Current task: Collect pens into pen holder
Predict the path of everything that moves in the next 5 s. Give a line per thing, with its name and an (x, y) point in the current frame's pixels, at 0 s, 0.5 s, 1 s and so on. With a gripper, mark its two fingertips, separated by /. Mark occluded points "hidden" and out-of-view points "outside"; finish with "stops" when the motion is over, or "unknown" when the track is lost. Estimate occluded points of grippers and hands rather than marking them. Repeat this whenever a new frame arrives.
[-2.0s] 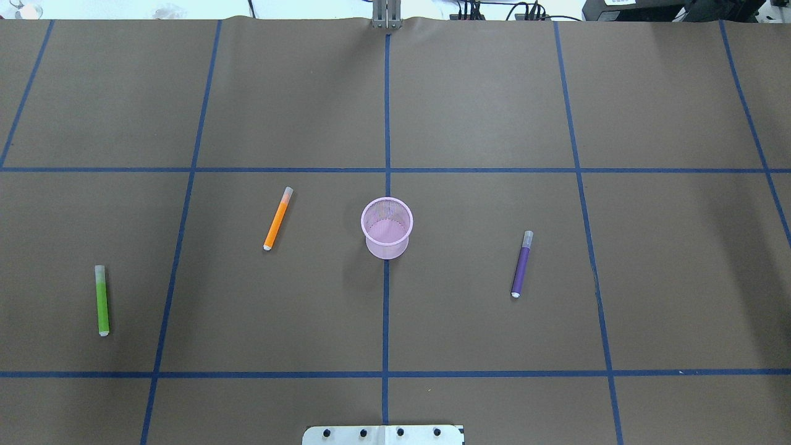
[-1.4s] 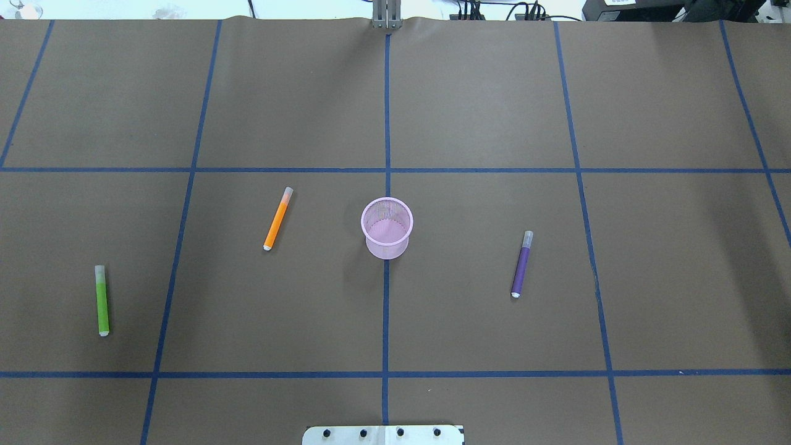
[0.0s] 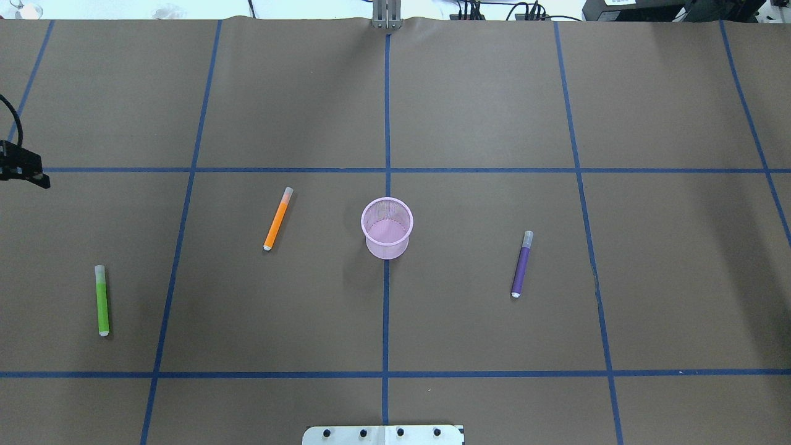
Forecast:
robot's left gripper: outside/(54, 195) (46, 263)/(96, 246) (65, 286)/(115, 272) (75, 288)/(117, 278) (81, 287)/(114, 280) (84, 287)/(113, 281) (85, 287)/(111, 282) (87, 287)/(111, 282) (90, 286)/(110, 282) stops

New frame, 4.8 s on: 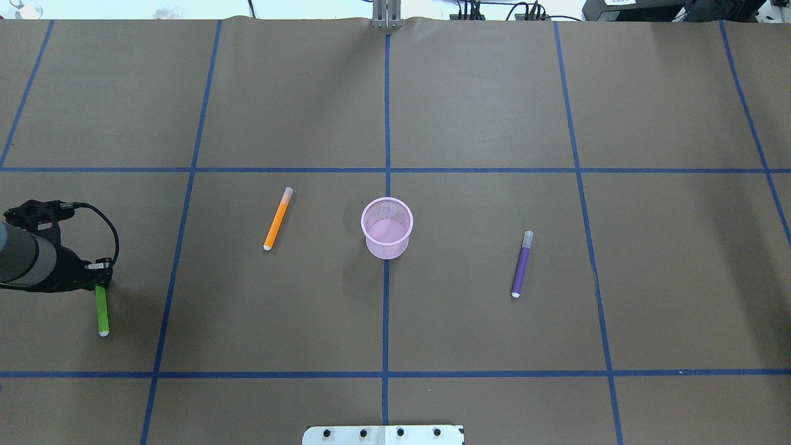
green pen: (101, 300) (100, 298) (123, 244) (151, 183) (191, 124) (238, 94) (253, 90) (262, 89) stops
robot's left gripper: (93, 286)/(107, 282) (96, 283)/(105, 281) (104, 240)/(113, 239) (153, 160)/(162, 161) (191, 101)/(200, 103) (237, 68)/(247, 70) (256, 67)/(265, 69) stops

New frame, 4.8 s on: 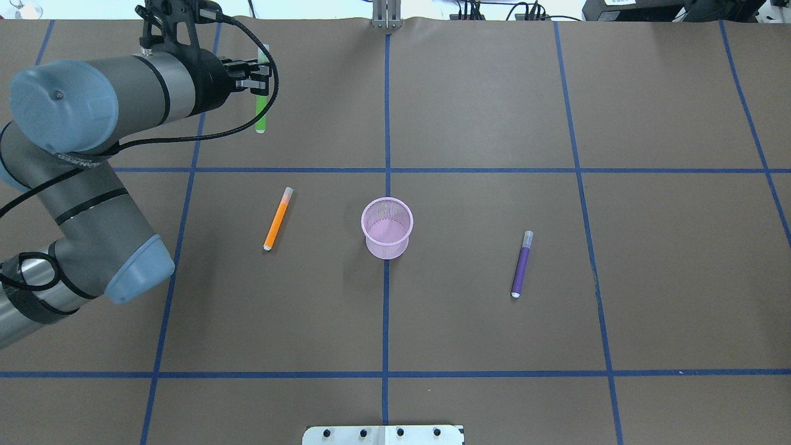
green pen: (262, 89) (262, 89) (262, 89) (262, 89) (262, 89) (262, 89) (264, 89) (267, 88) (318, 126) (357, 172) (377, 196)
robot's left gripper: (260, 66)/(269, 68) (260, 66)/(269, 68) (260, 66)/(269, 68) (259, 66)/(268, 68) (260, 67)/(269, 69) (260, 67)/(269, 69) (260, 67)/(269, 69) (273, 70)/(282, 72) (323, 110)/(332, 111) (351, 152)/(359, 153) (374, 177)/(382, 179)

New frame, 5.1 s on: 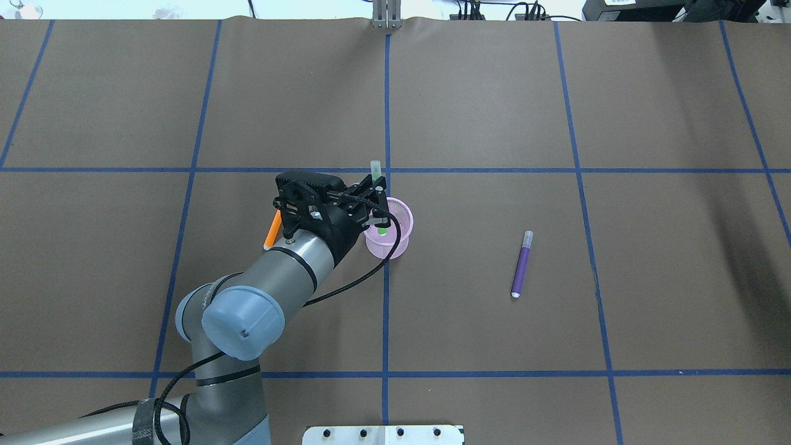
green pen: (379, 199) (383, 207) (386, 214) (390, 221) stops
yellow pen: hidden hidden hidden (780, 62) (745, 43) (704, 30) (650, 51) (596, 71) (548, 90) (543, 93) (543, 95)
robot's left gripper: (375, 179)/(383, 181) (378, 187)/(386, 188) (376, 185)/(402, 190) (377, 171)/(424, 179) (363, 148)/(411, 154) (315, 137)/(361, 140) (279, 159)/(324, 160) (266, 175)/(308, 179) (259, 182)/(299, 188) (266, 195)/(303, 201) (272, 202)/(302, 207)
robot's right gripper: outside outside outside (773, 55)/(780, 56) (736, 29)/(743, 28) (696, 15)/(703, 13) (627, 37)/(633, 35) (570, 70)/(576, 68) (541, 85)/(547, 82) (536, 89)/(542, 86) (535, 90)/(541, 87)

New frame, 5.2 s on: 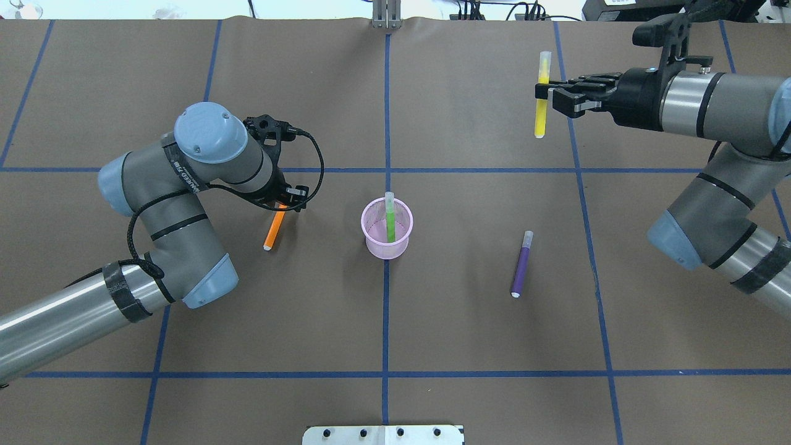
orange pen: (278, 219) (278, 219) (279, 219) (280, 220) (281, 213) (280, 189) (271, 165) (268, 162) (268, 162) (268, 159) (270, 149)
yellow pen: (543, 95) (540, 94) (540, 94) (538, 93) (534, 91) (506, 94) (428, 138) (380, 186) (376, 194) (380, 204) (384, 220)
robot's left gripper: (274, 203)/(300, 207) (275, 205)/(297, 209) (274, 207)/(295, 210) (278, 208)/(289, 210) (283, 205)/(291, 206) (281, 174)/(289, 175) (272, 151)/(281, 153) (270, 150)/(278, 151) (270, 150)/(278, 152) (270, 150)/(278, 152) (269, 132)/(277, 134)
robot's right gripper: (535, 90)/(541, 87) (533, 90)/(539, 87) (532, 89)/(538, 86) (531, 88)/(537, 85) (531, 88)/(537, 85) (503, 84)/(509, 81) (406, 137)/(413, 133) (370, 184)/(378, 179) (369, 189)/(376, 184) (369, 194)/(383, 185) (360, 200)/(399, 175)

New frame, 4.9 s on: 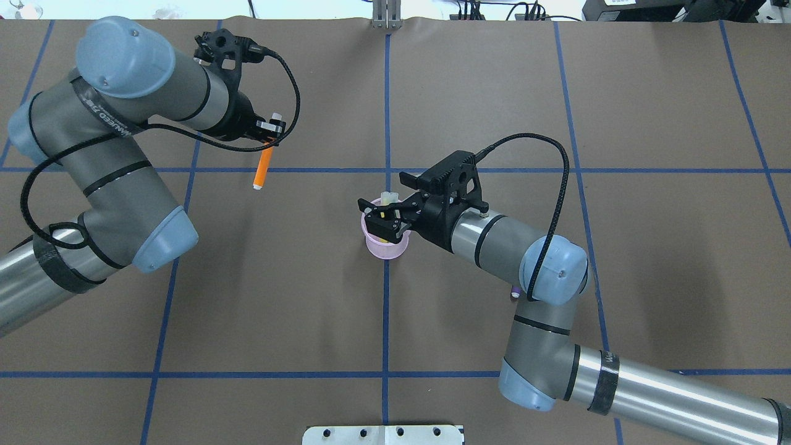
orange pen: (267, 151) (286, 141) (304, 131) (332, 141) (359, 162) (371, 178) (377, 198) (382, 220) stops
robot's left gripper: (269, 137)/(277, 139) (272, 95)/(280, 97) (292, 98)/(300, 100) (332, 122)/(340, 124) (360, 145)/(367, 147) (369, 163)/(377, 165) (373, 174)/(380, 176) (360, 172)/(393, 182) (371, 157)/(414, 168) (334, 121)/(380, 126) (292, 104)/(338, 104)
robot's right gripper: (360, 201)/(398, 177) (377, 179)/(424, 164) (451, 158)/(500, 161) (493, 164)/(543, 171) (508, 169)/(557, 181) (510, 170)/(559, 183) (510, 171)/(559, 183) (512, 172)/(561, 184) (514, 183)/(563, 195) (507, 208)/(554, 220) (510, 228)/(556, 241)

